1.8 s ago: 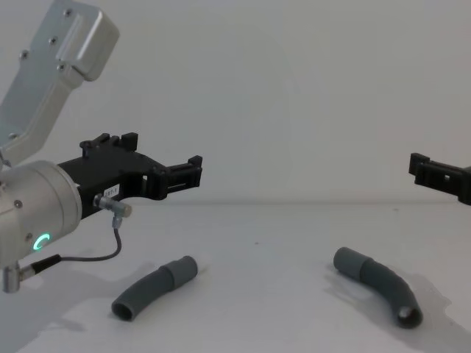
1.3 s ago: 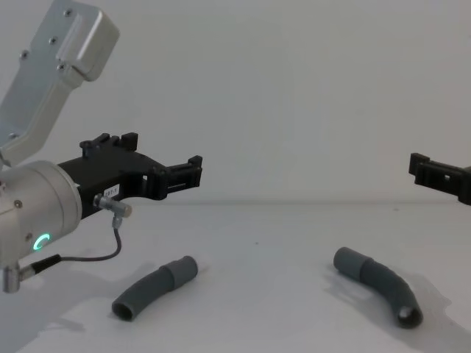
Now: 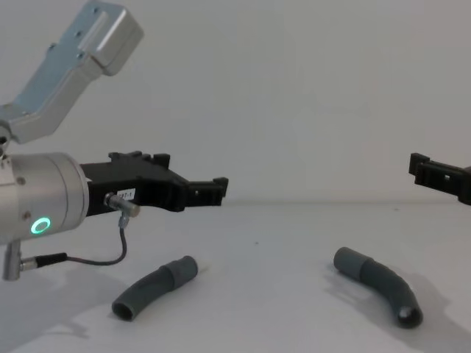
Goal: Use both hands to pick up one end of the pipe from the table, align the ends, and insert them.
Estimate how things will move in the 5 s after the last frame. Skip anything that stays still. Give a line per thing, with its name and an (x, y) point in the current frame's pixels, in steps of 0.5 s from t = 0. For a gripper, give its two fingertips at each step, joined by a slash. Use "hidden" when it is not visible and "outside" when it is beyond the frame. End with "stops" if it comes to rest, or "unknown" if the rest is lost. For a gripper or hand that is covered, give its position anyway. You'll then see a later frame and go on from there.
robot's left gripper: (165, 159)/(220, 183) (171, 187)/(219, 214) (154, 201)/(201, 229) (142, 219)/(188, 247) (135, 237)/(181, 265) (141, 246)/(186, 273) (147, 250)/(192, 276) (151, 255)/(197, 280) (154, 260)/(195, 281) (164, 263)/(184, 274) (165, 264)/(181, 272)
robot's right gripper: (417, 168)/outside (417, 168)/outside (417, 168)/outside (417, 168)/outside (417, 168)/outside (417, 168)/outside (417, 168)/outside (417, 168)/outside (417, 168)/outside (417, 168)/outside (406, 171)/(470, 154)

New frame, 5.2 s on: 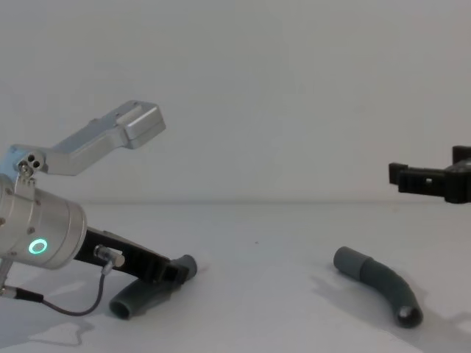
robot's right gripper: (397, 179)/(458, 158) (382, 210)/(434, 183) (374, 231)/(422, 204) (361, 247)/(409, 223) (356, 261)/(404, 238) (355, 275)/(404, 252) (357, 286)/(405, 264) (360, 292)/(408, 271) (363, 294)/(410, 273) (374, 291)/(401, 279) (382, 287)/(396, 281)

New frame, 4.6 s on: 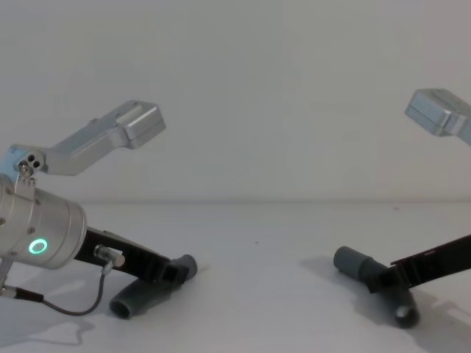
gray hose with white connector: (156, 284) (156, 284) (166, 258) (175, 231) (179, 213) (178, 209) (181, 212) (182, 217) (180, 220) (178, 224) (184, 224)
gray hose with socket cuff: (379, 283) (381, 285) (385, 259) (388, 233) (391, 215) (387, 219) (373, 233) (364, 238) (360, 238) (355, 238) (354, 233)
robot's left gripper: (165, 263)/(181, 272) (165, 263)/(181, 272) (171, 260)/(187, 269) (193, 214)/(207, 226) (193, 190)/(204, 204) (191, 187)/(200, 204) (198, 191)/(204, 210) (199, 198)/(203, 219) (194, 201)/(197, 222) (197, 203)/(199, 224) (202, 204)/(205, 225)
robot's right gripper: (377, 290)/(399, 280) (382, 287)/(396, 281) (380, 281)/(394, 274) (382, 241)/(395, 233) (392, 212)/(402, 201) (386, 218)/(393, 203) (368, 239)/(371, 222) (359, 244)/(361, 226) (355, 248)/(357, 231) (351, 240)/(354, 224) (349, 235)/(353, 219)

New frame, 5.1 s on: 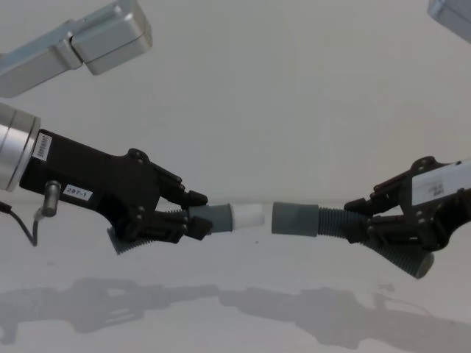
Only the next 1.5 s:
gray hose with white connector: (185, 224) (189, 222) (192, 221) (199, 221)
gray hose with socket cuff: (354, 232) (353, 230) (352, 227) (351, 219)
robot's left gripper: (203, 204)/(206, 225) (207, 202)/(210, 222) (210, 201)/(213, 222) (216, 201)/(220, 221)
robot's right gripper: (349, 234)/(353, 219) (349, 235)/(352, 219) (348, 230)/(352, 215) (344, 218)/(348, 203)

